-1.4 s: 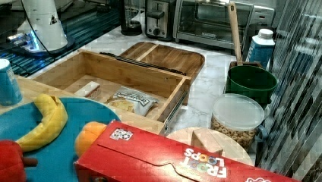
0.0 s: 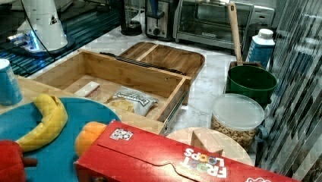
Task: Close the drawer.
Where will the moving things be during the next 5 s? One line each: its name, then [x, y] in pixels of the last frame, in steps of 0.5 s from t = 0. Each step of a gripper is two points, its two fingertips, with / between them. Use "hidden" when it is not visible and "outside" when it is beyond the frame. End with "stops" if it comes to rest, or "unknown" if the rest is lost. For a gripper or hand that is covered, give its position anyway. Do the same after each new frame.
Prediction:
wooden drawer with black handle: [114, 92] [114, 92] [114, 92] [112, 93] [110, 94] [109, 96] [100, 104] [91, 113] [81, 123] [77, 127] [77, 127]
robot gripper: [154, 16]/[156, 14] [159, 26]/[161, 25] [164, 37]/[166, 35] [154, 46]/[156, 44] [144, 56]/[146, 54] [133, 65]/[135, 63] [125, 76]/[127, 74] [117, 87]/[119, 85] [106, 98]/[109, 96] [103, 102]/[106, 100] [104, 103]/[107, 101]

